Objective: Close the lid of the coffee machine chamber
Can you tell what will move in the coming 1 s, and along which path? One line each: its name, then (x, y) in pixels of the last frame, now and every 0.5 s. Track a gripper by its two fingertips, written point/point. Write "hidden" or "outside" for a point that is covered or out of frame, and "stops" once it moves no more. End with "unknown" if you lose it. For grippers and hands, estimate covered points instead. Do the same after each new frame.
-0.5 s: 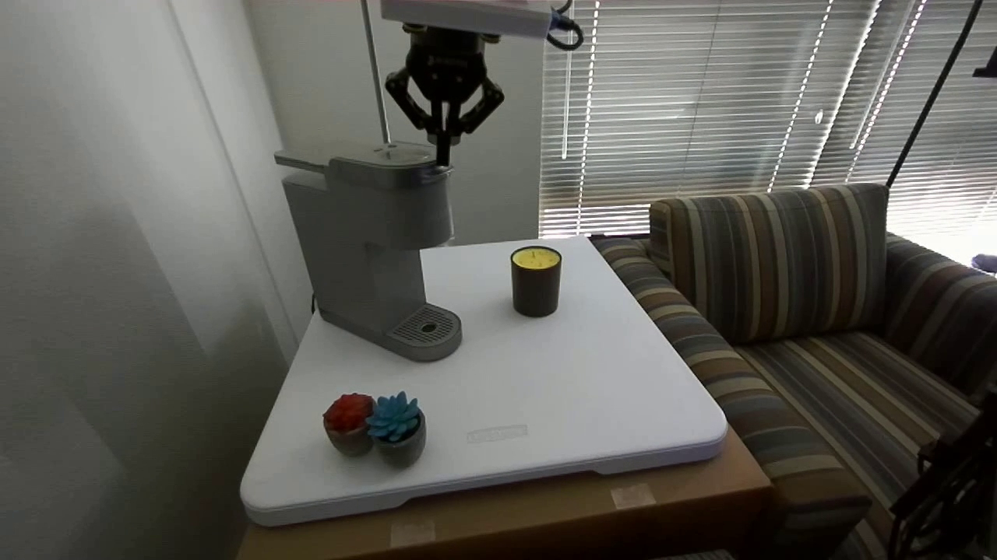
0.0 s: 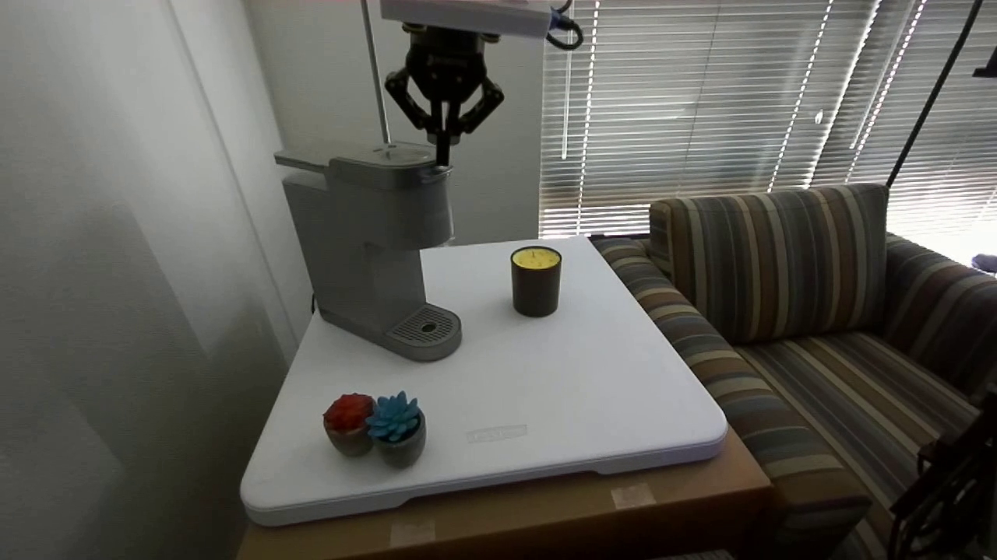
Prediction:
gripper: (439, 166)/(438, 166) (442, 161)/(427, 160) outside

